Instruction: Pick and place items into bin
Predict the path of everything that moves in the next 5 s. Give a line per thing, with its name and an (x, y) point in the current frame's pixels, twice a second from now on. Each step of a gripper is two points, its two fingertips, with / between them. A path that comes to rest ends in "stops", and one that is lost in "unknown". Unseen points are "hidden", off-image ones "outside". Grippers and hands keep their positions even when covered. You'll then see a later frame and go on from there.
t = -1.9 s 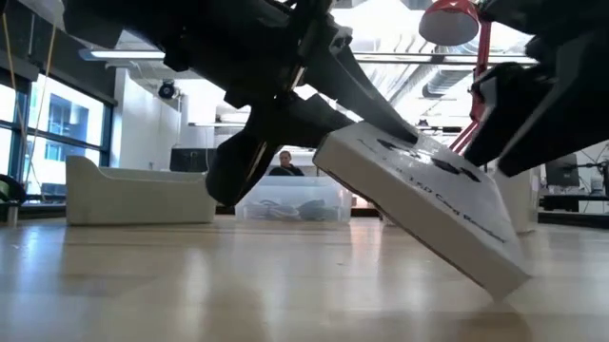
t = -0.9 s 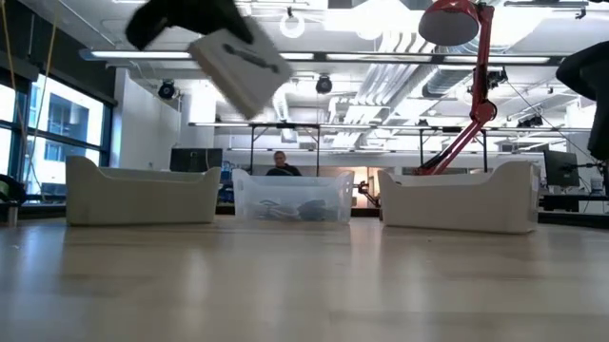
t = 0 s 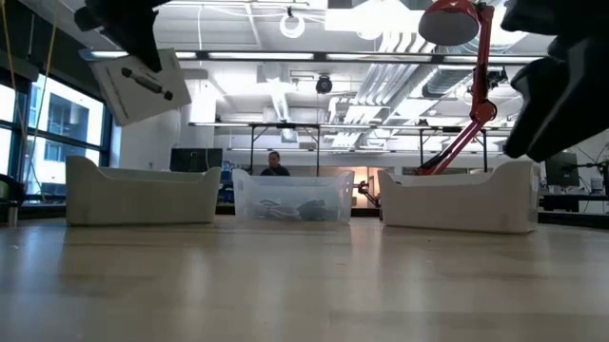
white card reader box: (140, 87) (149, 122) (153, 153) (150, 169) (147, 175) (142, 187) (142, 190) (143, 192) hidden hidden hidden
left gripper: (158, 71)/(149, 72) (166, 107)/(160, 108) (170, 139)/(164, 138) (167, 154)/(163, 152) (165, 162)/(161, 159) (161, 175)/(158, 171) (161, 176)/(160, 171) (161, 175)/(162, 169) (161, 165)/(162, 160) (162, 156)/(163, 150) outside
right gripper: (534, 160)/(508, 155) (520, 160)/(498, 155) (515, 162)/(494, 158) (518, 163)/(497, 160) (514, 163)/(496, 160) (514, 163)/(497, 161) (512, 165)/(494, 161) (510, 167)/(492, 161) (510, 167)/(492, 161) (509, 167)/(492, 161) (494, 154)/(481, 148)

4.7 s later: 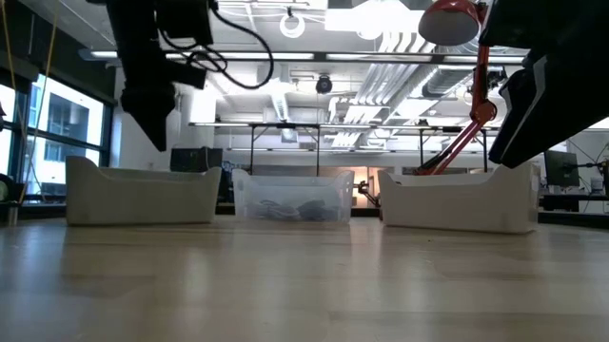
white card reader box: hidden hidden hidden hidden hidden hidden hidden (48, 250) (176, 242) (263, 242) (272, 242)
left gripper: (162, 152)/(163, 146) outside outside outside outside outside outside outside (78, 258)/(128, 241) (187, 247)/(206, 237) (187, 236)/(203, 226)
right gripper: (509, 167)/(492, 161) (484, 146)/(473, 140) (459, 124)/(454, 119) (419, 90)/(415, 83) (398, 75)/(393, 66) (396, 78)/(391, 69) (399, 82)/(394, 73) (403, 88)/(398, 80) (432, 117)/(426, 110) (433, 119)/(427, 112) (432, 169)/(419, 159)

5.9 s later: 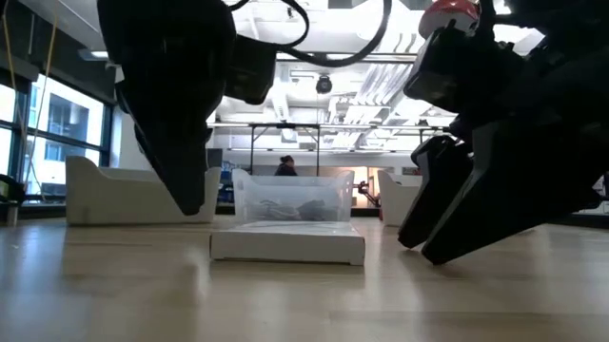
left gripper: (188, 216)/(199, 205) (210, 169)/(205, 190) (227, 153)/(211, 191) (236, 175)/(215, 209) (243, 188)/(217, 221) (250, 201)/(219, 233) (255, 209)/(221, 240) (256, 208)/(222, 239) (260, 207)/(225, 237) (268, 203)/(234, 234) (269, 205)/(235, 237)
right gripper: (430, 260)/(403, 244) (424, 260)/(399, 241) (419, 259)/(394, 239) (411, 256)/(387, 237) (396, 249)/(376, 232) (381, 242)/(365, 228) (366, 235)/(354, 224) (352, 230)/(342, 220) (342, 226)/(334, 217) (348, 227)/(338, 216) (354, 223)/(343, 212)

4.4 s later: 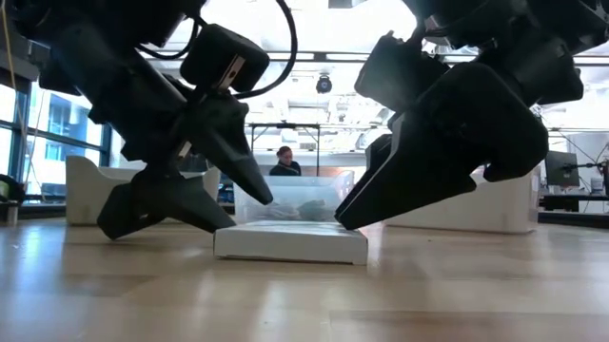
white card reader box: (291, 241) (298, 242) (296, 242) (294, 241) (297, 242) (304, 243) stops
left gripper: (268, 202)/(234, 234) (268, 204)/(235, 237) (270, 207)/(234, 237) (271, 210)/(232, 238) (276, 212)/(237, 238) (280, 212)/(242, 239) stops
right gripper: (346, 228)/(337, 218) (354, 222)/(343, 211) (355, 225)/(344, 214) (356, 228)/(345, 217) (360, 230)/(349, 218) (383, 245)/(371, 228) (395, 245)/(383, 228) (392, 229)/(382, 216) (372, 211)/(364, 201) (363, 207)/(355, 197) (359, 221)/(352, 209)

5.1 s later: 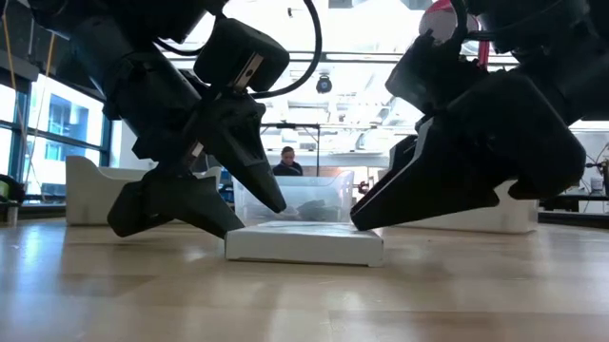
white card reader box: (304, 243) (300, 243) (304, 242) (304, 243) (301, 243) (303, 243) (305, 242) (314, 238) (322, 234) (327, 248) (369, 249)
left gripper: (282, 212)/(243, 239) (283, 211)/(243, 238) (290, 204)/(248, 233) (283, 211)/(242, 238) (283, 211)/(242, 238) (283, 211)/(242, 238) (289, 206)/(249, 234) (302, 188)/(262, 219) (309, 177)/(269, 211) (313, 210)/(267, 238) (334, 209)/(289, 246)
right gripper: (359, 228)/(352, 216) (355, 230)/(350, 220) (361, 231)/(355, 221) (360, 232)/(354, 222) (359, 232)/(353, 222) (363, 233)/(357, 222) (364, 233)/(359, 222) (373, 234)/(367, 223) (381, 234)/(375, 223) (384, 236)/(379, 225) (385, 236)/(379, 225)

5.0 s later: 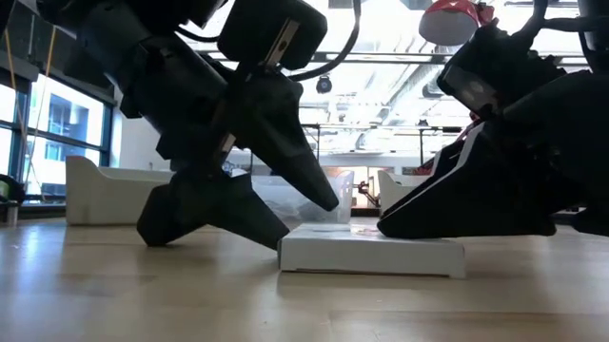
white card reader box: (369, 249) (381, 248) (415, 258) (436, 258) (439, 259) (434, 262) (414, 270) (402, 275) stops
left gripper: (334, 209)/(289, 246) (350, 197)/(306, 234) (348, 201)/(311, 241) (344, 205)/(307, 244) (344, 206)/(307, 244) (340, 207)/(302, 245) (332, 209)/(292, 248) (324, 209)/(283, 251) (328, 205)/(288, 248) (322, 201)/(278, 248) (305, 208)/(258, 259)
right gripper: (385, 236)/(379, 225) (400, 235)/(393, 224) (422, 238)/(404, 221) (447, 226)/(417, 208) (491, 234)/(443, 218) (522, 245)/(463, 228) (535, 260)/(474, 239) (529, 235)/(467, 221) (507, 228)/(453, 221) (470, 232)/(436, 226) (462, 234)/(432, 227)

